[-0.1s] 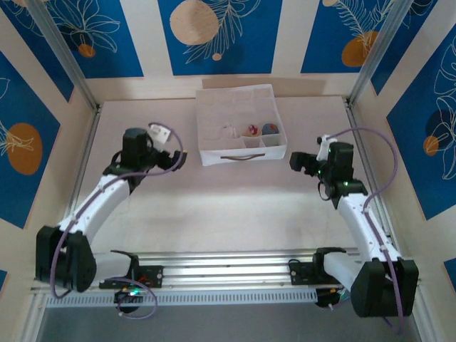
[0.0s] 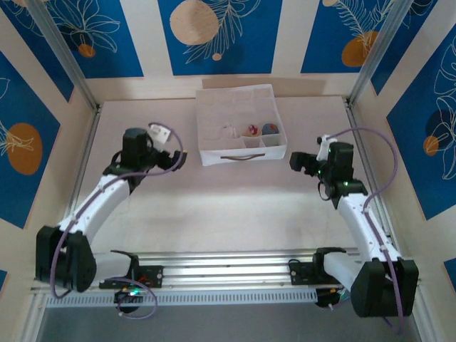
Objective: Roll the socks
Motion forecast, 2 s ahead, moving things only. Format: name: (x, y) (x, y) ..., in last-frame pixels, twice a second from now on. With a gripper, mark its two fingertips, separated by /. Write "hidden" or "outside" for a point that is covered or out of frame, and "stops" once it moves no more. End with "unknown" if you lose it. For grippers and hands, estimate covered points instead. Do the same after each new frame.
robot's left gripper: (160, 141)/(183, 151) (138, 171)/(163, 177) (142, 162)/(166, 168) stops
robot's right gripper: (295, 156)/(318, 158) (293, 173)/(317, 173) (288, 164)/(311, 164) (288, 158)/(311, 157) (288, 158)/(310, 158)

